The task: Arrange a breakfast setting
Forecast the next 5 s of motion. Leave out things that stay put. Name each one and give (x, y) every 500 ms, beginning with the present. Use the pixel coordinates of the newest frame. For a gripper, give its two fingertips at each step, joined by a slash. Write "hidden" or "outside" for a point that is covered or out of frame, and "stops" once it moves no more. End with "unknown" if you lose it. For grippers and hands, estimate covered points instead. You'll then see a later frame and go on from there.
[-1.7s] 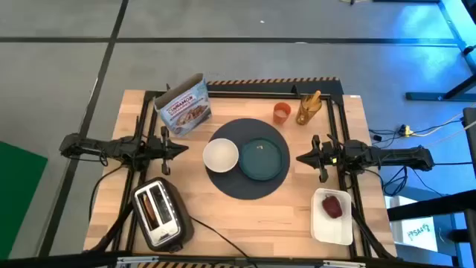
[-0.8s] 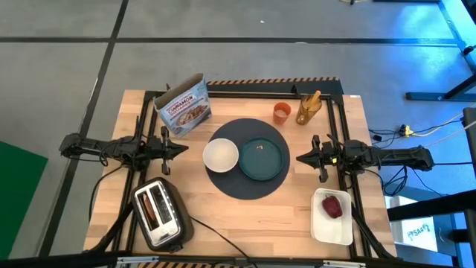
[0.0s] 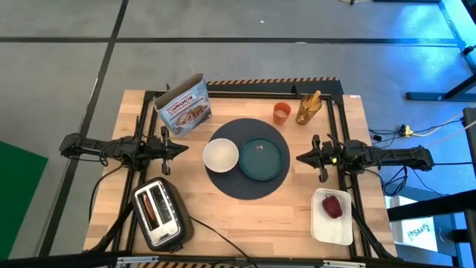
blue cereal box: (184, 106) (184, 106) (184, 106) (184, 106) (184, 106) (184, 106) (184, 106) (184, 105) (187, 102) (201, 97) (233, 94)
robot's left gripper: (189, 148)/(189, 148) (189, 148)/(189, 148) (184, 149)/(184, 149) (182, 138)/(182, 138) (166, 124)/(167, 125) (159, 118)/(167, 124) (155, 113)/(169, 119) (160, 109)/(173, 115) (172, 111)/(173, 112) (182, 105)/(182, 105) (209, 98)/(209, 98)
robot's right gripper: (296, 158)/(296, 158) (303, 132)/(303, 132) (305, 128)/(305, 128) (307, 127)/(307, 126) (311, 123)/(310, 121) (308, 125)/(309, 123) (307, 126)/(308, 123) (307, 127)/(307, 125) (305, 129)/(305, 127) (288, 121)/(292, 114) (263, 101)/(270, 84)

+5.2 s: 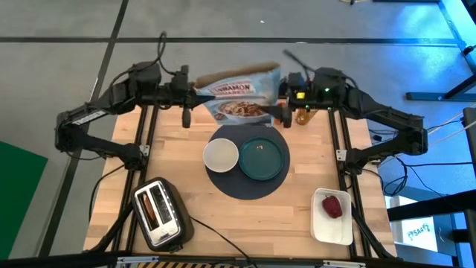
blue cereal box: (240, 93) (238, 90) (243, 76) (252, 64) (248, 74) (223, 102) (197, 127) (194, 128) stops
robot's left gripper: (216, 97)/(216, 97) (216, 91)/(216, 94) (211, 90)/(214, 104) (233, 86)/(235, 105) (230, 94)/(231, 102) (182, 103)/(183, 111) (160, 110)/(159, 118) (162, 101)/(159, 108) (166, 98)/(162, 104) (176, 98)/(171, 103) (186, 99)/(180, 103)
robot's right gripper: (258, 108)/(262, 91) (258, 103)/(258, 102) (271, 83)/(271, 83) (274, 76)/(274, 76) (270, 80)/(270, 78) (296, 69)/(301, 57) (293, 78)/(298, 68) (288, 82)/(293, 73) stops

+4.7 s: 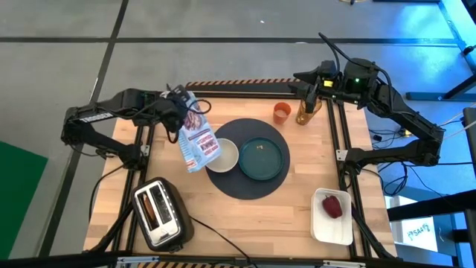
blue cereal box: (194, 130) (197, 131) (199, 130) (200, 127) (203, 127) (204, 127) (206, 129) stops
robot's left gripper: (180, 99)/(174, 103) (189, 101)/(183, 104) (193, 101)/(186, 104) (193, 100)/(187, 102) (196, 101)/(190, 103) (200, 103)/(194, 105) (201, 101)/(195, 103) (201, 102)/(194, 103) (201, 102)/(195, 103) (204, 103)/(197, 103) (207, 103)/(200, 103)

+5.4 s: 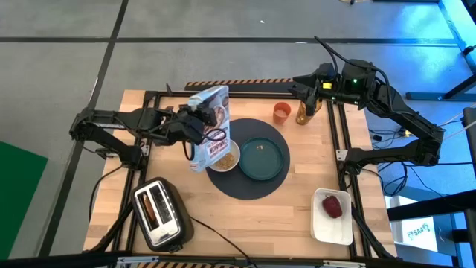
blue cereal box: (209, 127) (210, 127) (210, 129) (210, 126) (209, 124) (208, 126) (207, 127) (205, 127) (206, 131) (207, 135) (197, 109)
robot's left gripper: (209, 103)/(202, 103) (209, 103)/(202, 103) (210, 104)/(203, 104) (208, 101)/(202, 101) (208, 101)/(202, 102) (204, 100)/(198, 101) (203, 100)/(196, 101) (198, 101)/(191, 103) (194, 101)/(188, 104) (179, 108)/(176, 115) (169, 108)/(172, 115)

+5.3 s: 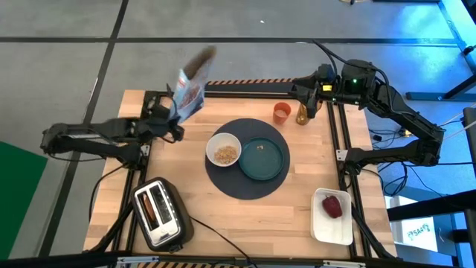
blue cereal box: (190, 88) (185, 93) (181, 97) (181, 99) (179, 100) (177, 101) (187, 105) (200, 111) (205, 116) (210, 121) (210, 121)
robot's left gripper: (175, 113)/(181, 116) (174, 121)/(180, 123) (172, 127)/(180, 129) (167, 120)/(180, 124) (163, 106)/(178, 112) (153, 85)/(170, 92) (166, 67)/(179, 77) (195, 85)/(205, 98) (208, 104)/(215, 117) (237, 106)/(245, 117) (235, 114)/(243, 124)
robot's right gripper: (288, 92)/(292, 82) (288, 90)/(292, 80) (288, 90)/(292, 81) (293, 101)/(301, 96) (295, 102)/(303, 96) (296, 102)/(304, 97) (311, 111)/(321, 106) (311, 113)/(321, 108) (310, 112)/(320, 107) (307, 110)/(316, 106) (313, 111)/(323, 106)

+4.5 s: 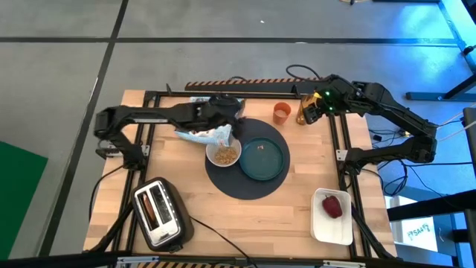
blue cereal box: (210, 121) (210, 121) (210, 121) (210, 121) (210, 121) (210, 121) (208, 108) (213, 97) (231, 102) (233, 100) (231, 107)
robot's left gripper: (237, 106)/(245, 117) (235, 114)/(243, 124) (234, 114)/(239, 119) (242, 117)/(243, 121) (213, 80)/(214, 81) (200, 74)/(202, 76) (195, 69)/(197, 72) (177, 56)/(184, 63) (197, 82)/(204, 93) (209, 85)/(213, 100) (217, 94)/(220, 104)
robot's right gripper: (307, 110)/(316, 106) (313, 111)/(323, 106) (314, 110)/(324, 104) (304, 107)/(313, 101) (249, 115)/(254, 115) (229, 114)/(234, 116) (218, 110)/(218, 110) (225, 76)/(225, 76) (228, 90)/(228, 90) (226, 92)/(226, 92) (221, 103)/(221, 103)

